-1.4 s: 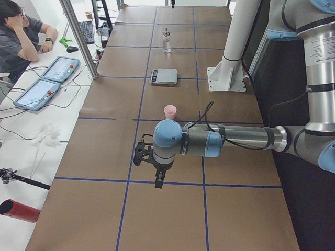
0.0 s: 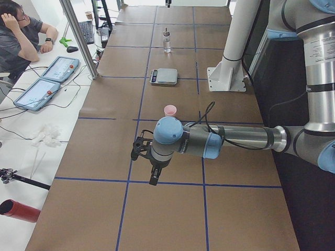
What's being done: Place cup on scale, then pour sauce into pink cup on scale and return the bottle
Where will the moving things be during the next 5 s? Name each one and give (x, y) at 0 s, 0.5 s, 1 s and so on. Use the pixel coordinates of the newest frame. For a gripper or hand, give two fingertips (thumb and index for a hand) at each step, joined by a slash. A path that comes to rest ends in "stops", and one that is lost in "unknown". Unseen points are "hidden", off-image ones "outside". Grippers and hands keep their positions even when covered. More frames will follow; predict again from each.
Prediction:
pink cup: (170, 112) hidden hidden hidden hidden (170, 112) (170, 112) (170, 112) (170, 112) (169, 102) (167, 89)
hand on the left: (10, 16)/(6, 14) (10, 16)/(5, 14) (9, 16)/(5, 14) (9, 16)/(5, 14) (14, 16)/(10, 14) (19, 17)/(16, 15) (22, 17)/(19, 14) (22, 16)/(18, 14) (19, 16)/(14, 13) (21, 17)/(15, 13) (17, 17)/(11, 13)
robot's left gripper: (153, 181)/(159, 162) (147, 175)/(154, 157) (132, 156)/(145, 142) (137, 142)/(151, 128) (147, 126)/(156, 112) (154, 121)/(158, 109) (163, 119)/(164, 110) (166, 117)/(167, 110) (170, 116)/(170, 114) (171, 109)/(171, 109) (167, 84)/(167, 84)
robot's right gripper: (171, 10)/(169, 6) (167, 9)/(164, 4) (164, 8)/(161, 4) (163, 13)/(160, 9) (163, 16)/(161, 13) stops

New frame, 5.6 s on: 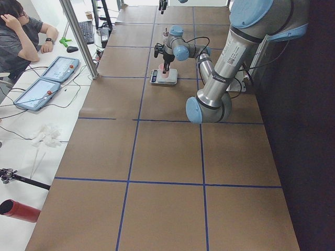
hand on the left: (9, 17)/(3, 15) (12, 16)/(7, 14) (15, 15)/(10, 13) (15, 15)/(10, 13) (12, 16)/(7, 14) (13, 15)/(7, 13) (16, 15)/(11, 12) (20, 16)/(15, 12) (23, 18)/(18, 14) (25, 19)/(21, 14) (27, 18)/(23, 14)
robot's left gripper: (164, 73)/(164, 73) (163, 72)/(163, 71) (164, 73)/(164, 70) (163, 74)/(164, 69) (159, 80)/(164, 71) (139, 109)/(149, 101) (135, 155)/(144, 140) (148, 170)/(155, 152) (158, 175)/(163, 156) stops
robot's right gripper: (164, 17)/(162, 13) (164, 17)/(162, 13) (164, 16)/(162, 13) (164, 16)/(162, 13) (164, 16)/(162, 13) (168, 22)/(167, 20) (171, 29)/(171, 25) (176, 37)/(175, 32) (173, 43)/(172, 39) (169, 48)/(168, 43) (167, 48)/(166, 42)

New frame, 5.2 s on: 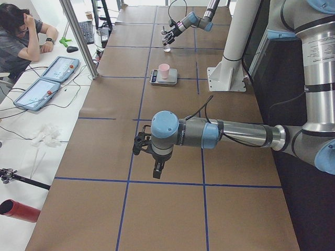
clear glass sauce bottle: (166, 41) (165, 39) (163, 38) (159, 43) (157, 42) (157, 42) (157, 43) (159, 43) (160, 45) (159, 48) (158, 50)
hand on the left: (28, 18)/(24, 14) (31, 19)/(28, 15) (34, 19)/(31, 16) (38, 20)/(36, 17) (29, 16)/(25, 12) (27, 15)/(23, 11) (25, 16)/(22, 12) (22, 16)/(18, 13) (18, 16)/(14, 14) (14, 17)/(9, 14) (10, 17)/(6, 15)
robot's right gripper: (166, 47)/(165, 42) (164, 44)/(163, 40) (163, 43)/(162, 39) (159, 48)/(158, 43) (156, 48)/(155, 42) (156, 48)/(155, 42) (156, 49)/(155, 42) (159, 51)/(157, 43) (161, 52)/(159, 43) (159, 54)/(157, 46) (156, 56)/(155, 48)

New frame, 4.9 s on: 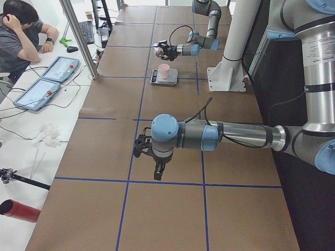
hand on the left: (10, 17)/(6, 15) (10, 18)/(5, 16) (10, 19)/(5, 17) (15, 18)/(10, 16) (20, 17)/(16, 14) (22, 16)/(19, 13) (18, 17)/(14, 14) (18, 16)/(14, 13) (19, 15)/(15, 12) (19, 15)/(14, 12) (14, 16)/(9, 14)

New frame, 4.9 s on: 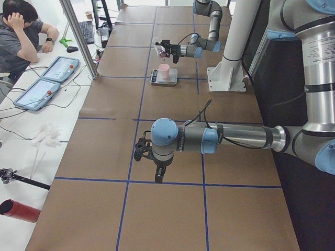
clear glass sauce bottle: (159, 49) (158, 47) (158, 45) (161, 43) (163, 41) stops
robot's right gripper: (157, 52)/(157, 45) (157, 52)/(155, 44) (157, 49)/(155, 41) (160, 46)/(158, 38) (162, 45)/(162, 40) (163, 45)/(164, 41) stops

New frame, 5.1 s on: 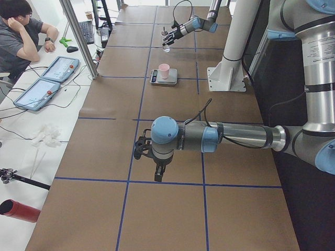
hand on the left: (15, 20)/(10, 18) (12, 18)/(7, 15) (11, 18)/(6, 15) (12, 20)/(7, 18) (12, 20)/(7, 18) (12, 20)/(6, 18) (10, 21)/(5, 19) (8, 21)/(4, 19) (9, 19)/(5, 17) (15, 20)/(12, 17) (22, 20)/(19, 17)
robot's right gripper: (164, 46)/(165, 42) (164, 46)/(165, 41) (164, 46)/(165, 41) (164, 46)/(165, 41) (165, 46)/(166, 40) (165, 46)/(166, 40) (167, 47)/(168, 41) (172, 48)/(172, 42) (174, 44)/(174, 37) (172, 40)/(171, 32) (167, 31)/(165, 23)

